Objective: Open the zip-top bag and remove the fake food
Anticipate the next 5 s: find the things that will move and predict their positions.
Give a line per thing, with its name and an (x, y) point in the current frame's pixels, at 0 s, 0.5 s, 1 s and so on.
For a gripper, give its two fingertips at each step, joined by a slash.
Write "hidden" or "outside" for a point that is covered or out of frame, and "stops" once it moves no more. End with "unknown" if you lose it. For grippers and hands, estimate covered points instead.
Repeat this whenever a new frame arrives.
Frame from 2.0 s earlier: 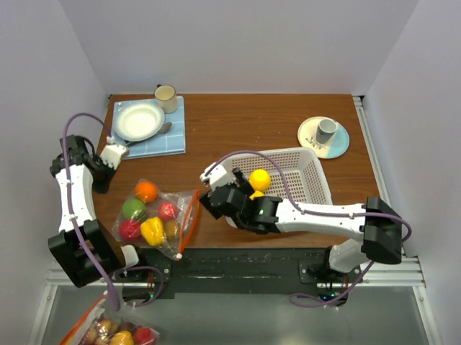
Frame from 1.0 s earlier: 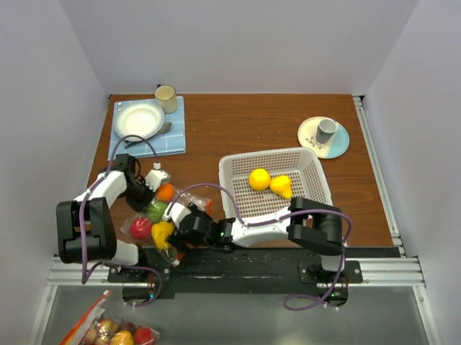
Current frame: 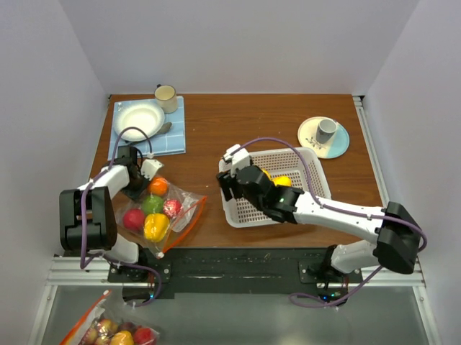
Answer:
clear zip-top bag with orange zipper: (160, 215) (158, 216) (160, 216) (159, 216) (156, 215) (154, 214) (157, 210) (166, 205) (167, 203) (167, 207) (161, 211)
fake orange: (158, 186) (161, 188) (161, 188) (160, 187) (160, 186) (161, 185) (168, 183) (180, 182) (179, 180) (170, 180) (164, 186)
bumpy green fake fruit: (152, 205) (154, 206) (154, 206) (154, 206) (151, 204) (147, 202) (151, 199) hidden hidden (163, 198) (158, 204)
dark red fake apple: (133, 219) (135, 220) (135, 220) (135, 220) (134, 219) (128, 215) (132, 207) (142, 200) (143, 203) (142, 210) (138, 219)
small light red fake fruit: (172, 208) (174, 210) (174, 209) (174, 209) (173, 208) hidden hidden (189, 196) hidden hidden (178, 195)
yellow fake bell pepper: (156, 227) (157, 229) (156, 229) (157, 229) (154, 228) (145, 229) (148, 222) (152, 216) (160, 218) (161, 222) (159, 227)
robot's left gripper: (134, 198)/(134, 198) (138, 200)/(138, 200) (138, 199)/(138, 199) (137, 199)/(137, 199) (136, 199)/(136, 199) (138, 197)/(138, 197) (146, 196)/(146, 196) (155, 192)/(155, 192) (155, 192)/(155, 192) (147, 194)/(148, 195) (145, 209)/(146, 211)
robot's right gripper: (220, 184)/(236, 174) (204, 215)/(222, 194) (190, 241)/(195, 231) (176, 230)/(185, 215) (170, 232)/(184, 212) (151, 240)/(165, 218) (157, 227)/(173, 207) (165, 209)/(184, 193) (168, 204)/(188, 188) (172, 218)/(192, 204) (170, 227)/(189, 213)

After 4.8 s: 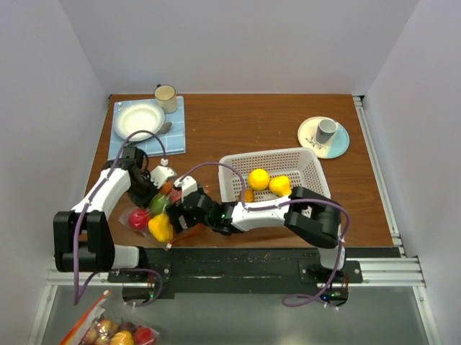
clear zip-top bag with orange zipper: (163, 213) (159, 209) (158, 204) (159, 199) (163, 195) (168, 193) (169, 193) (175, 193) (179, 193) stops
fake orange: (166, 187) (162, 186) (157, 182) (152, 176) (154, 171) (165, 167) (168, 167) (171, 166) stops
bumpy green fake fruit: (159, 205) (155, 204) (153, 200) (152, 194) (154, 189) (160, 185) (163, 184) (165, 184) stops
dark red fake apple: (139, 219) (136, 218) (135, 216) (137, 213) (137, 207) (139, 201) (140, 200) hidden hidden hidden hidden
small light red fake fruit: (178, 195) hidden hidden (170, 179) (177, 180) (185, 182) (188, 184) stops
yellow fake bell pepper: (161, 228) (157, 226) (158, 220) (165, 214) (169, 210) (173, 208) hidden (178, 201) (177, 201) stops
robot's left gripper: (146, 205)/(147, 206) (150, 203)/(151, 205) (136, 184)/(137, 186) (153, 216)/(153, 218) (156, 222)/(157, 223) (161, 217)/(162, 218) (163, 220)/(163, 221) (160, 222)/(161, 222) (153, 212)/(153, 212) stops
robot's right gripper: (170, 222)/(190, 208) (164, 225)/(183, 210) (167, 202)/(187, 189) (173, 192)/(193, 181) (184, 206)/(202, 196) (170, 222)/(187, 207) (165, 212)/(183, 197) (183, 215)/(192, 207) (188, 206)/(202, 194) (179, 216)/(194, 202) (170, 212)/(188, 196)

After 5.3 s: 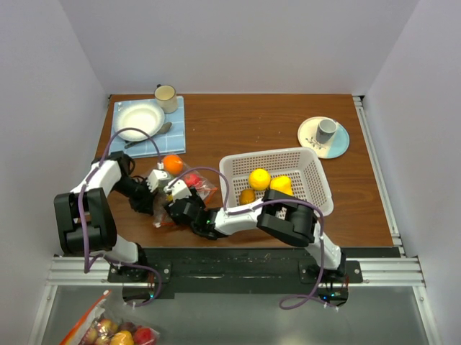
clear zip-top bag with orange zipper: (180, 191) (172, 193) (171, 193) (171, 193) (170, 196) (168, 197) (166, 198) (166, 197) (167, 198) (169, 199) (173, 198)
fake orange: (172, 164) (172, 164) (172, 165) hidden hidden hidden (159, 172) (160, 172) (162, 175) (166, 178) (176, 179)
bumpy green fake fruit: (166, 183) (165, 182) (164, 184) (163, 188) (159, 191) (156, 191) (154, 190) (156, 191) (160, 195) (163, 198) (169, 199)
dark red fake apple: hidden (145, 191) (144, 192) (144, 194) (143, 201) (137, 203) (135, 203) (136, 203) (138, 201) (141, 201) (148, 200)
small light red fake fruit: (191, 181) (191, 182) (192, 182) (194, 182) (191, 183) (187, 184) (187, 185) (187, 184) hidden hidden (198, 189)
yellow fake bell pepper: (176, 198) (179, 195) (180, 196) (180, 197) hidden (196, 192) (241, 164) (239, 183) (240, 189) stops
robot's left gripper: (153, 213)/(153, 213) (141, 171)/(141, 172) (168, 172)/(168, 173) (179, 184)/(179, 185) (181, 192)/(181, 192) (173, 187)/(173, 187) (160, 169)/(161, 170) (146, 180)/(147, 181) (152, 186)/(153, 187) (152, 189)/(152, 190) (169, 197)/(169, 197)
robot's right gripper: (175, 208)/(189, 198) (183, 206)/(198, 196) (180, 214)/(198, 198) (178, 206)/(196, 189) (178, 208)/(189, 196) (188, 206)/(202, 193) (234, 170)/(256, 164) (215, 184)/(238, 171) (191, 207)/(201, 197) (178, 209)/(191, 197) (170, 215)/(187, 198)

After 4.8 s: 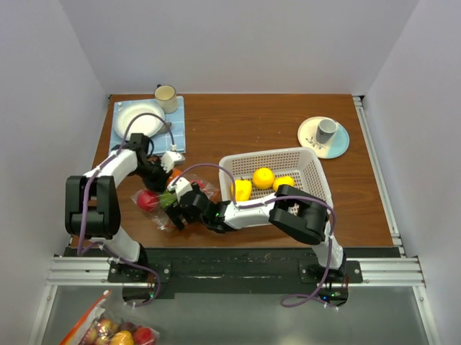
clear zip-top bag with orange zipper: (173, 198) (174, 200) (174, 200) (176, 201) (177, 202) (176, 203) (174, 202) (173, 202) (174, 203) (174, 205) (175, 207)
fake orange: (174, 178) (180, 180) (184, 180) (179, 180) (178, 180) (178, 182) (182, 180) (183, 180) (180, 185) stops
bumpy green fake fruit: (168, 199) (170, 200) (181, 199) (229, 167) hidden (269, 201) (276, 203) (279, 203) (279, 203) (282, 203) (284, 203)
dark red fake apple: (147, 200) (150, 202) (151, 202) (149, 199) (148, 198) (149, 200) (151, 197) (157, 198) (170, 205) (177, 210) (176, 210)
small light red fake fruit: (197, 188) (198, 191) hidden (195, 193) (195, 193) (196, 194) (198, 196) (198, 197) (197, 198) (195, 199) (193, 199)
yellow fake pear: (284, 186) (284, 186) (284, 186) (285, 187) (286, 188) (288, 191) (289, 191) (289, 191) (289, 191) (291, 190) (292, 190)
round yellow fake lemon: (263, 178) (263, 178) (263, 178) hidden (268, 176) (270, 176) (270, 176) stops
robot's left gripper: (164, 191)/(165, 191) (172, 199)/(172, 200) (171, 198)/(171, 199) (166, 191)/(166, 191) (159, 176)/(161, 179) (155, 185)/(164, 196) (160, 188)/(160, 188) (166, 185)/(166, 185) (169, 177)/(169, 177) (162, 204)/(162, 204) (160, 205)/(160, 205)
robot's right gripper: (173, 217)/(191, 200) (167, 213)/(184, 197) (178, 215)/(191, 203) (209, 179)/(228, 169) (240, 176)/(265, 171) (202, 204)/(224, 188) (191, 219)/(209, 202) (185, 223)/(203, 206) (182, 222)/(201, 206) (184, 222)/(204, 207) (190, 224)/(198, 217)

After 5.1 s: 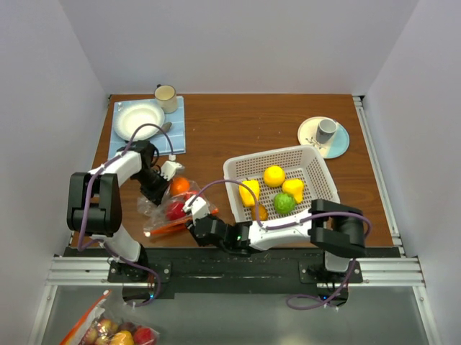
clear zip-top bag with orange zipper: (176, 207) (174, 206) (174, 205) (174, 203) (174, 204) (169, 203) (170, 205) (169, 205) (169, 204) (168, 203) (166, 201)
fake orange: (179, 187) (178, 187) (177, 185) (178, 185) (176, 184) (169, 183) (169, 184) (169, 184) (169, 184) (169, 184) hidden
dark red fake apple: (176, 210) (174, 210) (172, 209) (171, 208) (182, 203) (234, 167) hidden (261, 177) stops
small light red fake fruit: (192, 199) (192, 199) (193, 197) (194, 195) (193, 193) (183, 194) (184, 195) (184, 195) (184, 194) hidden hidden
robot's left gripper: (160, 205)/(160, 205) (159, 206)/(159, 206) (158, 206)/(158, 206) (161, 210)/(161, 210) (157, 210)/(157, 210) (152, 207)/(152, 207) (153, 208)/(153, 208) (153, 208)/(153, 208) (152, 208)/(152, 208) (151, 208)/(151, 208) (150, 211)/(150, 211)
robot's right gripper: (191, 231)/(198, 225) (177, 230)/(194, 214) (168, 220)/(187, 205) (163, 215)/(183, 200) (176, 215)/(193, 202) (227, 171)/(248, 166) (238, 175)/(263, 168) (199, 213)/(199, 213) (171, 216)/(174, 213) (171, 206)/(190, 194) (173, 198)/(192, 186)

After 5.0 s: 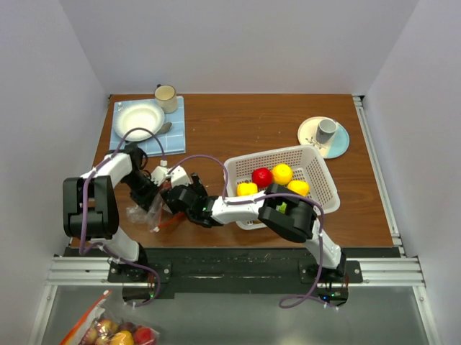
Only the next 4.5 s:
clear zip-top bag with orange zipper: (166, 201) (168, 196) (170, 191) (173, 186) (172, 188) (174, 194) (175, 197) stops
fake orange: hidden hidden hidden (181, 172) (179, 172) (181, 175) (181, 180) (180, 180) (181, 181) (187, 178)
robot's left gripper: (150, 212)/(150, 212) (150, 219)/(150, 219) (146, 183)/(146, 183) (158, 170)/(158, 170) (138, 130)/(155, 142) (172, 164)/(186, 173) (174, 157)/(188, 165) (164, 152)/(180, 162) (172, 168)/(183, 177) (175, 179)/(186, 185)
robot's right gripper: (174, 197)/(193, 186) (168, 199)/(184, 188) (182, 206)/(187, 202) (183, 207)/(188, 203) (184, 207)/(189, 204) (189, 209)/(194, 206) (193, 212)/(196, 209) (193, 213)/(197, 210) (194, 212)/(197, 211) (193, 215)/(194, 214)

